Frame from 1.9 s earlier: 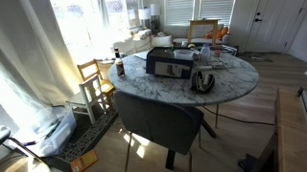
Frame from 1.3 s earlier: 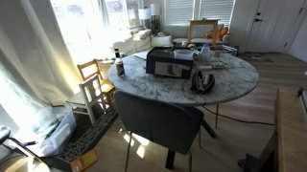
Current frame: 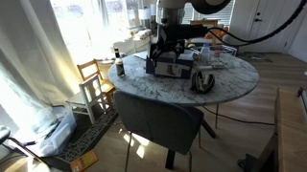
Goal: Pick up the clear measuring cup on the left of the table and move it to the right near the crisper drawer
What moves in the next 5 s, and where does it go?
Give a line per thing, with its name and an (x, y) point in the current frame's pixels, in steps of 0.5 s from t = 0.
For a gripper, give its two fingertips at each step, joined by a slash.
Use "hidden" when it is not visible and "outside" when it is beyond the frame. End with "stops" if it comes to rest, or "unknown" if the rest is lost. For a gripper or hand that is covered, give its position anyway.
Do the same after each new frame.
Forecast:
clear measuring cup: (141, 72) (141, 72) (141, 72) (141, 72) (141, 72) (141, 72) (141, 73) (140, 74) (135, 75) (144, 60) (155, 43)
gripper: (174, 63)/(156, 66) (170, 64)/(153, 68) (164, 68)/(148, 71) (156, 75)/(141, 77) (151, 77)/(136, 78) (150, 77)/(137, 79) (146, 77)/(137, 78) (142, 77)/(139, 78) (137, 79)/(134, 79) (142, 67)/(139, 68) (154, 45)/(151, 45)

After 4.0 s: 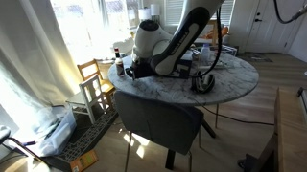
clear measuring cup: (135, 75) (144, 60) (155, 43) (175, 26) (202, 20) (222, 31) (235, 43) (236, 54) (232, 62) (228, 65) (227, 66)
gripper: (137, 79)/(134, 79) (142, 67)/(139, 68) (154, 45)/(151, 45) (176, 26)/(173, 26) (204, 18)/(200, 18) (222, 30)/(219, 30) (243, 46)/(239, 46) (235, 57)/(232, 56) (232, 66)/(229, 65) (228, 67)/(225, 66) (225, 69)/(217, 67)

